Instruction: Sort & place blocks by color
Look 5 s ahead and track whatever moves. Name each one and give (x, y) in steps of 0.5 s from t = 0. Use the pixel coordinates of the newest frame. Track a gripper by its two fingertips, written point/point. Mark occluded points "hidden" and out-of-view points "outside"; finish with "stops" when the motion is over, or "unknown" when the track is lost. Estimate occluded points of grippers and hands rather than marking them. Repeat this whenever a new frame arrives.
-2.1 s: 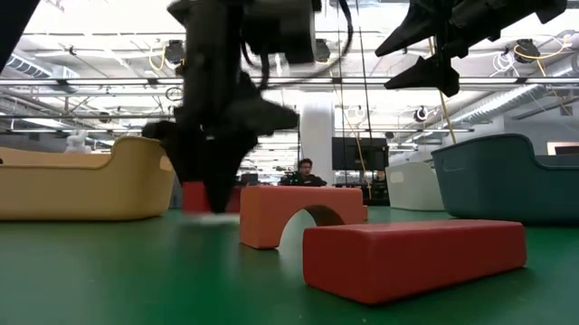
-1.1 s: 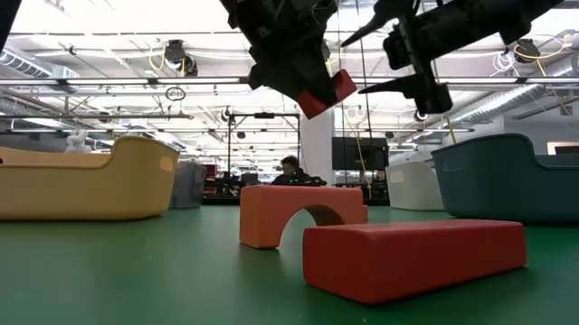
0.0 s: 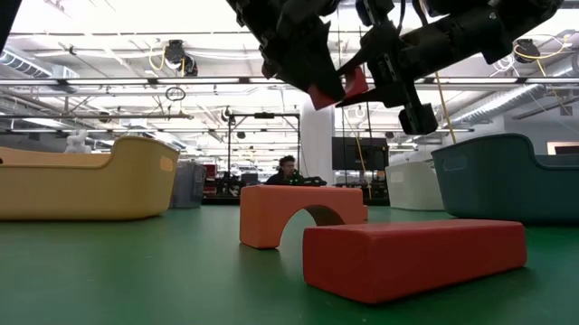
small orange block: (356, 213) (356, 213) (356, 213) (356, 213) (356, 213) (356, 213) (356, 213) (352, 191) (347, 163) (343, 135) (214, 146)
robot's left gripper: (332, 99)/(340, 95) (327, 102)/(346, 90) (310, 117)/(327, 108) (310, 125)/(331, 113) (302, 140)/(327, 125) (323, 178)/(348, 168) (348, 177)/(352, 183) (358, 202)/(362, 209) (352, 217)/(356, 220) (341, 136)/(347, 132) (207, 80)/(203, 74)
robot's right gripper: (327, 90)/(334, 106) (330, 100)/(337, 115) (389, 101)/(395, 114) (523, 137)/(531, 147) (526, 148)/(545, 169) (517, 155)/(543, 178) (500, 147)/(524, 173) (479, 139)/(502, 167) (476, 140)/(499, 168) (435, 83)/(452, 124) outside/(415, 14)

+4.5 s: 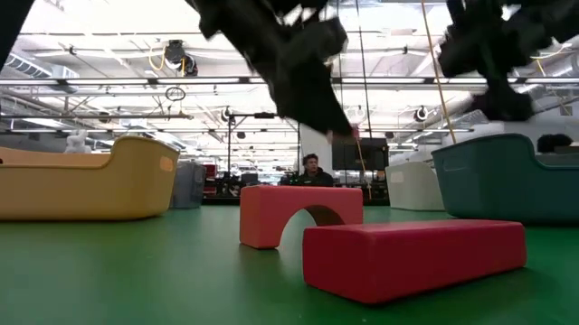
small orange block: (343, 135) (214, 146) (86, 157) hidden hidden hidden hidden hidden hidden hidden hidden
robot's left gripper: (341, 136)/(347, 132) (207, 80)/(203, 74) (87, 157)/(74, 159) (78, 178)/(60, 187) (54, 154)/(44, 164) (151, 76)/(153, 61) outside outside outside stops
robot's right gripper: (435, 83)/(452, 124) outside/(415, 14) outside outside outside outside outside outside outside outside outside

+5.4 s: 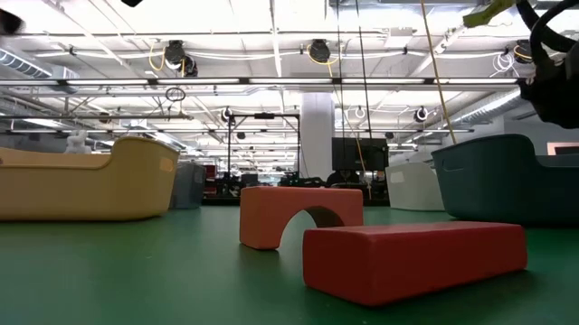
blue block: hidden hidden (441, 11) hidden hidden hidden hidden hidden hidden hidden (216, 84)
robot's left gripper: outside outside outside outside outside outside outside outside outside outside (216, 83)/(220, 84)
robot's right gripper: outside outside (424, 24)/(435, 47) outside outside outside outside outside outside outside (373, 18)/(380, 70)

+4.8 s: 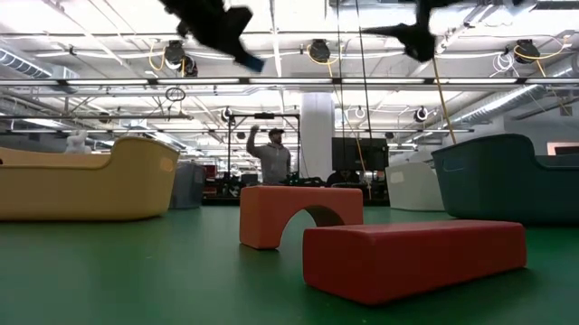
blue block: (249, 60) (176, 112) (147, 132) hidden hidden hidden hidden hidden hidden hidden hidden
robot's left gripper: (245, 55)/(249, 55) (166, 107)/(170, 107) (144, 140)/(149, 140) (142, 161)/(151, 161) (175, 142)/(185, 138) (204, 66)/(210, 56) (203, 47)/(208, 34) (201, 37)/(205, 23) (198, 27)/(201, 11) (195, 20)/(197, 3) (193, 27)/(195, 11)
robot's right gripper: outside/(358, 34) (381, 7)/(380, 63) outside/(376, 25) outside/(380, 14) outside outside outside outside outside outside outside

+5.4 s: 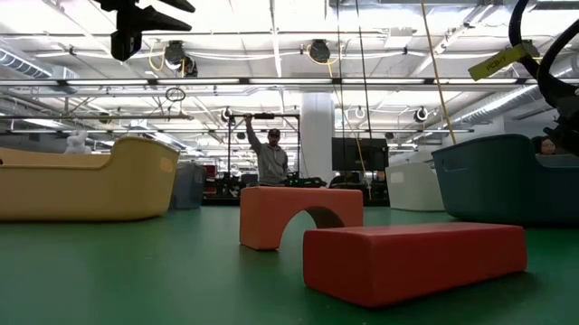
small red block: hidden hidden (436, 67) (503, 107) hidden hidden hidden hidden hidden hidden hidden
robot's left gripper: (192, 27)/(195, 11) (193, 30)/(196, 14) (193, 29)/(197, 13) (193, 29)/(196, 13) (199, 48)/(202, 32) (223, 40)/(226, 23) (234, 7)/outside (237, 26)/(233, 3) (270, 47)/(269, 13) (327, 143)/(354, 116) (313, 156)/(337, 133)
robot's right gripper: outside (558, 42)/outside (395, 80)/(405, 99) (479, 111)/(490, 121) (546, 154)/(569, 166) (542, 187)/(564, 202) (408, 52)/(412, 71) outside outside outside outside

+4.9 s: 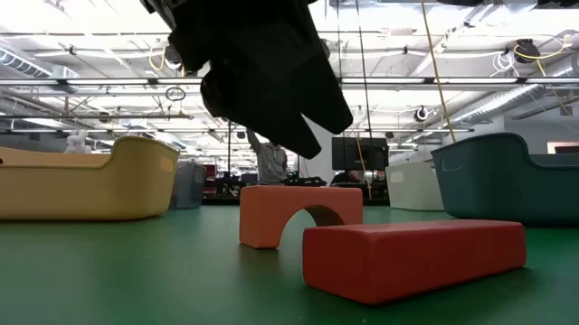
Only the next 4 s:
orange arch block: (301, 217) (301, 217) (302, 217) (334, 129) (225, 58) (127, 87) (79, 137) hidden hidden
robot's left gripper: (316, 152)/(342, 126) (293, 198)/(313, 194) (284, 227)/(300, 230) (333, 167)/(347, 152) (243, 55)/(247, 39) (115, 76)/(117, 72) (62, 151)/(68, 155) (54, 156)/(70, 165) (115, 103)/(133, 98)
robot's right gripper: outside outside outside outside outside outside outside outside/(357, 25) (370, 21)/(351, 64)

